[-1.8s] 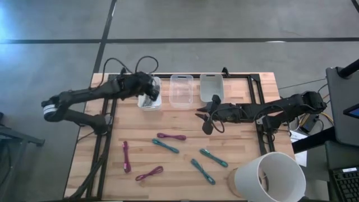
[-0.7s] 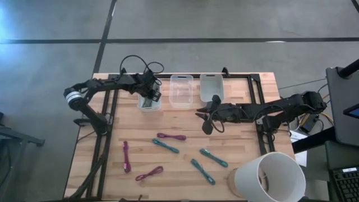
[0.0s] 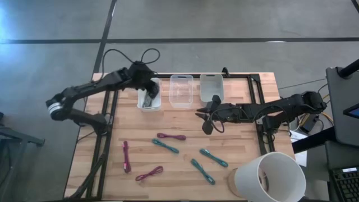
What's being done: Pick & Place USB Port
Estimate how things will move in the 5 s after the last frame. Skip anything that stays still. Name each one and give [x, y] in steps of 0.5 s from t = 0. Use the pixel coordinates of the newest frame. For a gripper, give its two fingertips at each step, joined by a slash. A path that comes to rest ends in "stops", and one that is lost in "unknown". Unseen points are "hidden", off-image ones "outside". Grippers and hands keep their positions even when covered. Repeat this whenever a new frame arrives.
teal USB cable: [165, 146] [165, 146] [165, 146] [165, 146] [168, 143] [174, 135] [180, 127] [183, 108] [184, 89] stops
robot's left gripper: [155, 83]/[158, 86] [165, 105]/[165, 109] [169, 137]/[168, 141] [172, 145]/[171, 149] [171, 146]/[170, 150] [174, 148]/[173, 148] [185, 134]/[185, 134] [187, 106]/[187, 107] [184, 83]/[185, 84] [184, 83]/[185, 84] [183, 87]/[184, 87]

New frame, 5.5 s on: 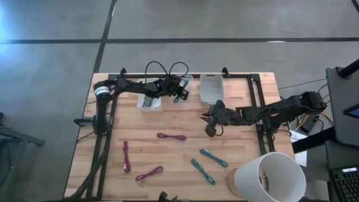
teal USB cable: [214, 158] [214, 158] [214, 158] [214, 157] [213, 156] [213, 154] [199, 142] [184, 115] [180, 94] stops
robot's left gripper: [183, 88]/[184, 89] [182, 87]/[185, 89] [184, 81]/[187, 82] [184, 81]/[186, 83] [182, 87]/[184, 89] [183, 87]/[185, 90] [175, 87]/[177, 91] [167, 88]/[168, 92] [167, 92]/[169, 95] stops
robot's right gripper: [201, 118]/[202, 116] [201, 119]/[202, 117] [204, 133]/[204, 131] [208, 150]/[208, 146] [206, 156]/[206, 151] [205, 153]/[205, 152] [191, 143]/[191, 142] [177, 111]/[178, 110] [177, 82]/[177, 81] [174, 81]/[175, 80] [175, 86]/[176, 86]

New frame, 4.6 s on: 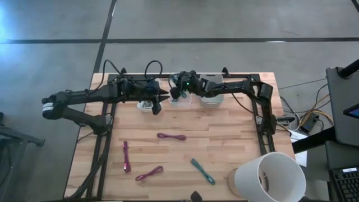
teal USB cable: [203, 172] [203, 172] [203, 172] [203, 172] [203, 172] [203, 172] [203, 172] [203, 172] [203, 172] [200, 166] [195, 159]
robot's right gripper: [174, 82]/[175, 82] [175, 87]/[176, 86] [175, 87]/[176, 86] [174, 88]/[176, 86] [171, 96]/[174, 93] [180, 122]/[181, 117] [191, 148]/[192, 144] [197, 161]/[199, 157] [198, 164]/[199, 160] [197, 166]/[198, 163] [192, 160]/[192, 160]

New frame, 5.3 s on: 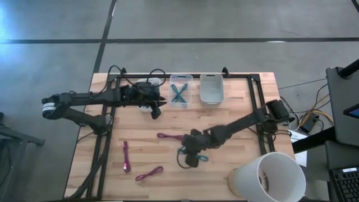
teal USB cable: [193, 155] [187, 127] [180, 98] [177, 87] [178, 88] [177, 90] stops
robot's left gripper: [165, 98]/[166, 102] [166, 101]/[167, 104] [169, 100]/[170, 103] [169, 100]/[170, 104] [169, 100]/[170, 103] [169, 100]/[170, 103] [168, 101]/[169, 105] [167, 115]/[167, 119] [165, 125]/[166, 129] stops
robot's right gripper: [184, 151]/[184, 151] [180, 110]/[180, 110] [173, 82]/[173, 81] [172, 82]/[172, 82] [174, 79]/[175, 78] [175, 79]/[177, 77] [174, 92]/[176, 90] [178, 110]/[179, 108] [178, 128]/[178, 126] [178, 138]/[178, 133] [177, 140]/[177, 136]

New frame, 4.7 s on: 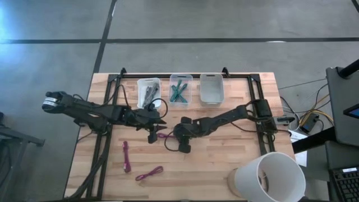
purple USB cable: [172, 136] [171, 136] [182, 126] [197, 98] [210, 87] [211, 86] [212, 90] stops
robot's left gripper: [166, 123]/[167, 127] [166, 123]/[166, 127] [165, 124]/[166, 128] [166, 124]/[166, 128] [166, 124]/[166, 128] [166, 124]/[166, 128] [166, 124]/[166, 128] [166, 124]/[166, 128] [166, 124]/[166, 128] [166, 128]/[166, 132] [158, 145]/[158, 149]
robot's right gripper: [177, 139]/[177, 135] [177, 139]/[177, 137] [188, 127]/[189, 127] [204, 102]/[204, 102] [217, 89]/[217, 89] [214, 93]/[214, 93] [214, 94]/[214, 94] [213, 96]/[215, 95] [207, 93]/[209, 91] [193, 101]/[195, 99] [189, 117]/[190, 113]

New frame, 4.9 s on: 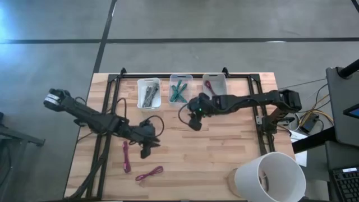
purple USB cable: [149, 173] [149, 173] [149, 173] [149, 175] [151, 174] [160, 164] [173, 141] [180, 128] stops
robot's left gripper: [160, 141]/[160, 145] [158, 162]/[157, 166] [155, 168]/[155, 172] [158, 172]/[157, 175] [157, 172]/[156, 175] [164, 164]/[164, 164] [174, 140]/[174, 140] [180, 126]/[180, 126] stops
robot's right gripper: [189, 114]/[190, 110] [189, 119]/[190, 115] [191, 119]/[192, 116] [192, 120]/[193, 117] [192, 120]/[193, 117] [191, 120]/[192, 118] [187, 126]/[186, 123] [182, 128]/[182, 125] [177, 128]/[176, 124] [176, 130]/[176, 123] [177, 133]/[176, 126]

